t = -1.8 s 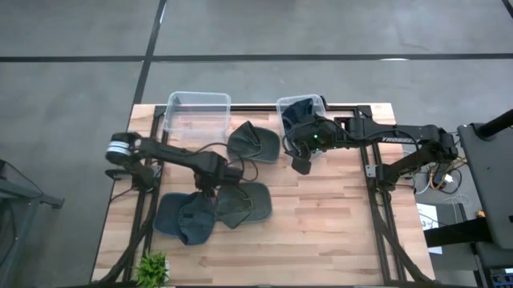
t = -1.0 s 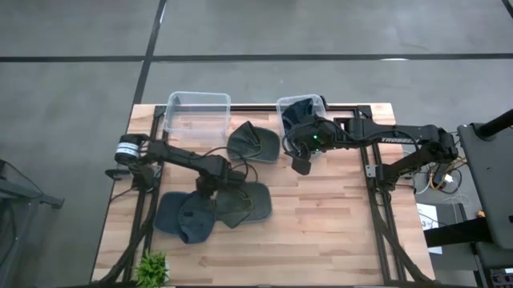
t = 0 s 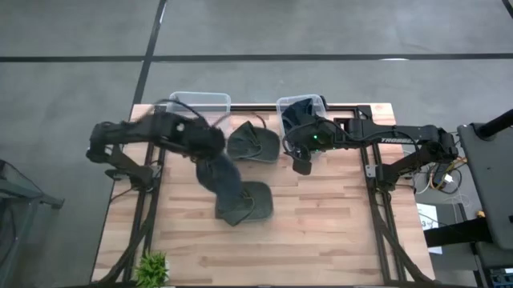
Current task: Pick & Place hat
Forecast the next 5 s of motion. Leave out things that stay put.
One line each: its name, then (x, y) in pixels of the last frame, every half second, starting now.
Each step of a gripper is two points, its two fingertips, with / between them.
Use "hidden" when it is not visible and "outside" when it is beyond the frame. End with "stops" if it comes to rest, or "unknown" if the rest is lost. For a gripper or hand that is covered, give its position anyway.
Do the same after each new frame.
blue cap: (220, 179) (231, 156) (243, 132) (243, 121) (246, 119) (241, 113) (235, 106) (235, 106) (235, 106) (239, 109) (244, 112)
robot's left gripper: (215, 154)/(215, 154) (214, 108)/(214, 108) (220, 96)/(220, 96) (221, 85)/(221, 85) (224, 82)/(224, 82) (222, 80)/(222, 80) (211, 72)/(211, 72) (210, 72)/(210, 72) (211, 72)/(211, 72) (219, 75)/(219, 75) (222, 76)/(222, 76)
robot's right gripper: (283, 153)/(285, 141) (283, 156)/(284, 144) (267, 146)/(268, 136) (258, 145)/(259, 134) (240, 146)/(242, 135) (235, 155)/(235, 146) (242, 140)/(242, 137) (253, 153)/(253, 152) (264, 148)/(265, 144) (247, 140)/(252, 129) (246, 133)/(255, 125)

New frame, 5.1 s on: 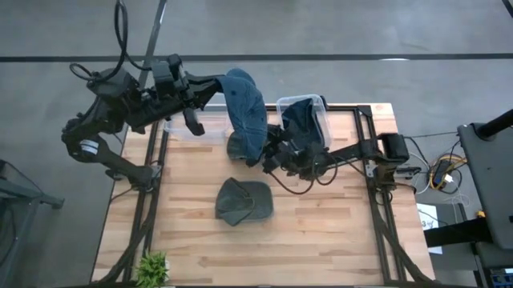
blue cap: (244, 113) (242, 115) (239, 118) (236, 120) (263, 106) (291, 93) (304, 92) (299, 109) (297, 121) stops
robot's left gripper: (224, 77)/(224, 77) (231, 84)/(231, 84) (233, 90)/(234, 92) (219, 70)/(225, 82) (225, 86)/(230, 99) (241, 104)/(245, 116) (244, 114)/(249, 125) (246, 117)/(250, 128) (246, 117)/(250, 128) (246, 117)/(250, 128) (248, 133)/(252, 144)
robot's right gripper: (243, 131)/(253, 122) (251, 113)/(261, 108) (261, 110)/(262, 110) (262, 107)/(262, 107) (292, 89)/(292, 89) (335, 76)/(335, 76) (325, 91)/(325, 91) (321, 109)/(321, 109) (316, 122)/(317, 122) (315, 124)/(322, 118) (314, 111)/(323, 102)

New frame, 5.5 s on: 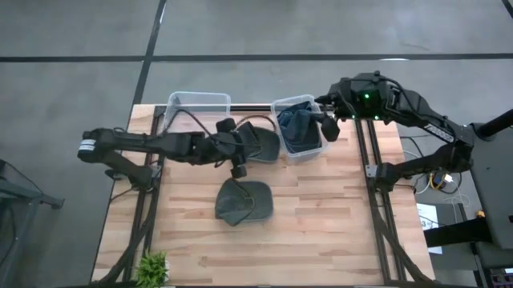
dark green cap: (252, 143) (252, 143) (252, 143) (253, 143) (253, 143) (253, 143) (253, 143) (252, 138) (250, 127) (244, 113) (221, 89)
robot's left gripper: (251, 139)/(254, 149) (255, 143)/(257, 152) (261, 150)/(261, 158) (263, 148)/(264, 157) (257, 157)/(257, 165) (258, 155)/(258, 163) (257, 159)/(257, 159) (259, 159)/(259, 160) (249, 149)/(249, 149) (252, 136)/(252, 136) (231, 110)/(231, 110)
robot's right gripper: (308, 114)/(314, 101) (305, 118)/(311, 106) (305, 119)/(310, 108) stops

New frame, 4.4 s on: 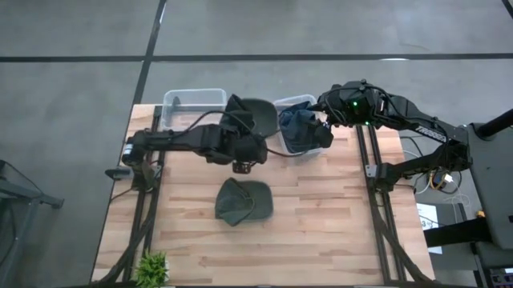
dark green cap: (248, 118) (226, 94) (198, 94) (189, 96) (190, 103) (193, 112) (195, 119) stops
robot's left gripper: (250, 136)/(250, 137) (234, 114)/(235, 115) (212, 106)/(212, 107) (205, 113)/(204, 113) (205, 115)/(205, 116) (203, 105)/(203, 112) (216, 125)/(217, 133) (242, 170)/(243, 179) (253, 203)/(253, 212) (251, 213)/(251, 222) (249, 217)/(249, 226)

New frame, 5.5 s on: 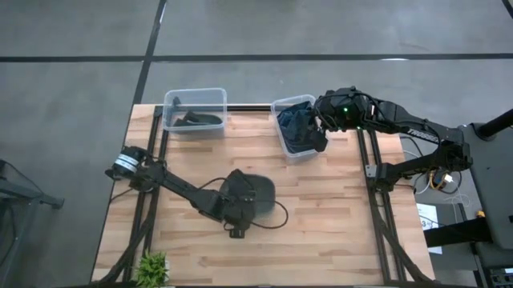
dark green cap: (247, 194) (242, 176) (229, 150) (210, 119) (193, 94) (186, 100) (189, 111) stops
robot's left gripper: (250, 210)/(250, 214) (250, 198)/(250, 198) (238, 165)/(238, 165) (225, 128)/(225, 128) (210, 110)/(210, 111) (200, 115)/(200, 116) (199, 109)/(198, 115) (208, 109)/(209, 115) (245, 133)/(245, 133) (245, 152)/(245, 152) (224, 159)/(224, 159)
robot's right gripper: (299, 127)/(303, 115) (298, 127)/(303, 116) (298, 127)/(303, 116) (298, 128)/(303, 116) (299, 128)/(303, 117) (299, 129)/(303, 117) (298, 129)/(303, 117) (299, 131)/(303, 119) (296, 130)/(296, 130) (305, 140)/(305, 140) (328, 151)/(328, 151)

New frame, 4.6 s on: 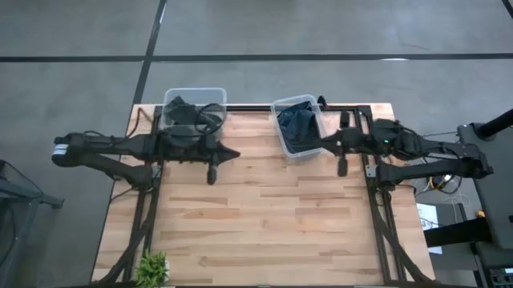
robot's left gripper: (241, 154)/(241, 154) (219, 158)/(219, 158) (211, 162)/(211, 162) (212, 168)/(212, 168) (212, 172)/(212, 172) (210, 176)/(210, 176) stops
robot's right gripper: (311, 142)/(311, 142) (330, 152)/(330, 152) (331, 149)/(331, 149) (325, 161)/(325, 161) (323, 164)/(323, 164) stops

